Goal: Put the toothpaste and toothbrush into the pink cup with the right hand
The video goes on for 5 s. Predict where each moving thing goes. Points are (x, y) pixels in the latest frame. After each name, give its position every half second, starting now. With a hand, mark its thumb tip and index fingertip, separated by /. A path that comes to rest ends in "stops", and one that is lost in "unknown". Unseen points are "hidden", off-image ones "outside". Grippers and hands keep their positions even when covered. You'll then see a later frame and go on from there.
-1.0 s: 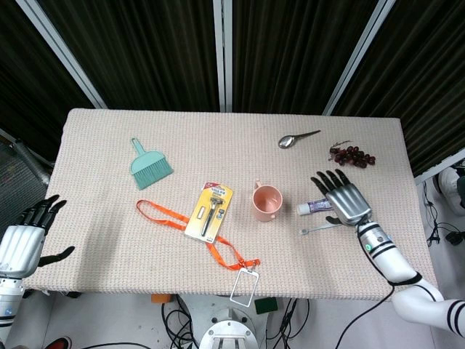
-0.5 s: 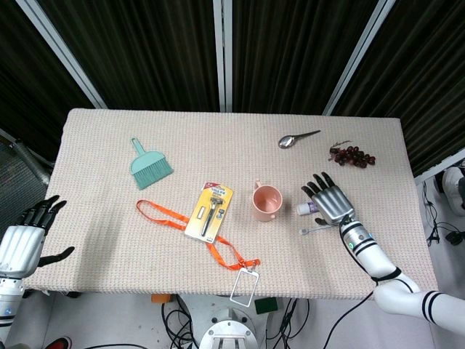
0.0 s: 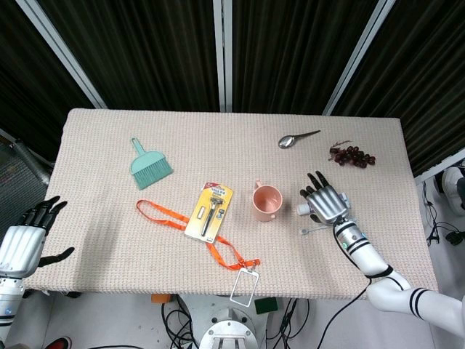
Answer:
purple toothpaste tube with white cap: (323, 206) (323, 207) (328, 199) (318, 179) (272, 188) (264, 193) (263, 200) stops
right robot hand: (312, 216)/(302, 193) (311, 215)/(303, 196) (319, 207)/(318, 188) (305, 182)/(313, 164) (267, 187)/(274, 168) (257, 192)/(265, 174) (255, 200)/(261, 183) (256, 204)/(260, 184) (262, 204)/(262, 176) (287, 196)/(291, 161) (333, 227)/(328, 201)

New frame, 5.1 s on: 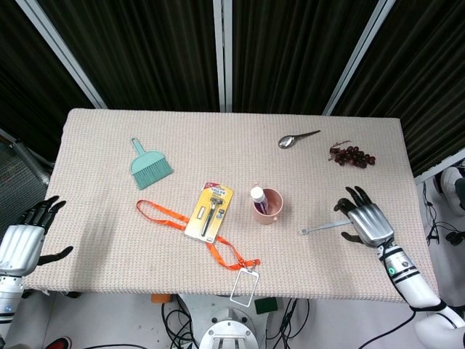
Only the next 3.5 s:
pale grey toothbrush: (328, 226) (328, 226) (328, 226) (328, 225) (330, 220) (319, 200) (281, 194) (271, 195)
right robot hand: (342, 233)/(336, 209) (330, 233)/(324, 215) (325, 231)/(321, 216) (323, 228)/(321, 218) (322, 222)/(322, 213) (310, 201)/(313, 191) (279, 194)/(283, 182) (270, 196)/(273, 184)

